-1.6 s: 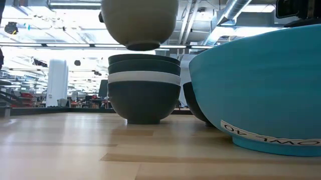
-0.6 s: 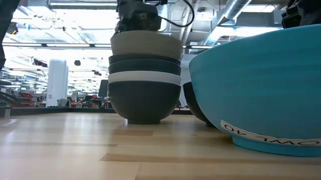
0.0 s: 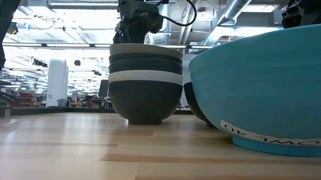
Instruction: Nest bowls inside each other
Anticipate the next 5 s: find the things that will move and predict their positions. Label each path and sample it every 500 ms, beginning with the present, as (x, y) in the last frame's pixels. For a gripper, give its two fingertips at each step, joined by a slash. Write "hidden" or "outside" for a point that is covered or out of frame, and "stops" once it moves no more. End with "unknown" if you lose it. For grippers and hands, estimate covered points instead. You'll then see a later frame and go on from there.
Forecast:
blue bowl with label: (281, 89) (281, 89) (281, 89) (281, 89) (281, 89) (281, 89) (283, 88) (286, 87) stops
robot's left gripper: (137, 62)/(140, 59) (153, 24)/(157, 19) (154, 9)/(155, 4) outside (126, 2)/outside (100, 42)/(99, 35) (93, 64)/(92, 57) (92, 66)/(93, 59) (92, 68)/(93, 62) stops
robot's right gripper: (305, 29)/(310, 52) (284, 38)/(290, 57) (262, 72)/(276, 80) (230, 50)/(238, 62) (243, 57)/(253, 67) (253, 83)/(268, 89) (250, 98)/(266, 103) (259, 104)/(266, 105) (252, 94)/(253, 94) (236, 51)/(236, 51) (203, 16)/(203, 16)

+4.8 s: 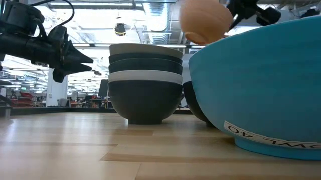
orange bowl: (206, 19) (185, 23) (165, 27) (152, 36) (151, 49) (151, 51) (150, 53) stops
robot's right gripper: (225, 31)/(226, 32) (187, 13)/(188, 14) (172, 46)/(173, 46) (175, 39)/(176, 41) (171, 37)/(181, 43) (176, 41)/(182, 44) (174, 41)/(178, 44) (177, 44)/(187, 50) (215, 30)/(226, 34) (258, 67)/(267, 70) (266, 72)/(277, 76)

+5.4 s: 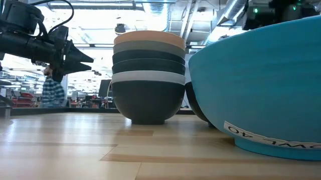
black bowl: hidden hidden hidden hidden (203, 10) (167, 10) (153, 28) (149, 47) stops
blue bowl with label: (288, 87) (288, 87) (297, 84) (311, 79) stops
robot's right gripper: (269, 87)/(283, 91) (267, 92)/(279, 96) (264, 100)/(271, 102) (260, 73)/(260, 73) (219, 12)/(220, 12) (178, 11)/(179, 12) (169, 38)/(170, 39) (168, 36)/(173, 40) (187, 18)/(197, 25) (243, 28)/(253, 35) (240, 71)/(250, 77)

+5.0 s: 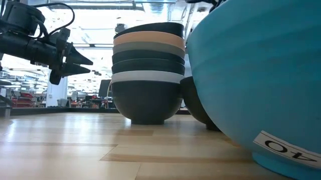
black bowl: (220, 101) (219, 101) (218, 101) (218, 101) (223, 100) (224, 67) (204, 14) (173, 7) (152, 19) (148, 18) (143, 29)
robot's right gripper: (240, 71)/(250, 77) (239, 78)/(249, 84) (240, 83)/(250, 90) (248, 87)/(251, 89) (256, 95)/(260, 97) (250, 77)/(250, 78) (236, 9)/(236, 9) (183, 9)/(183, 9) (170, 30)/(171, 31) (167, 28)/(168, 29) (165, 27)/(172, 33)

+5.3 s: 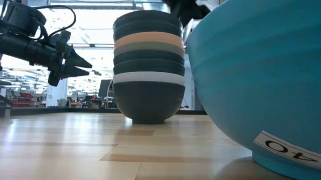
robot's right gripper: (173, 26)/(179, 30) outside (239, 17)/(242, 22) (302, 51)/(305, 54) outside outside outside outside outside outside outside

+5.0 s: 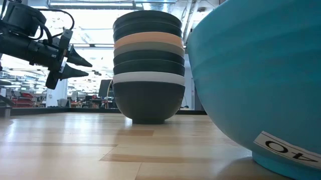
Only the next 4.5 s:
pink bowl: hidden hidden hidden (160, 3) (150, 2) (151, 11) (148, 25) stops
robot's right gripper: outside (282, 14)/(282, 14) (193, 8)/(193, 8) (171, 15)/(171, 15) (162, 16)/(162, 17) (167, 22)/(169, 26) (165, 24)/(167, 27) (162, 26)/(169, 33) (177, 23)/(180, 26) outside

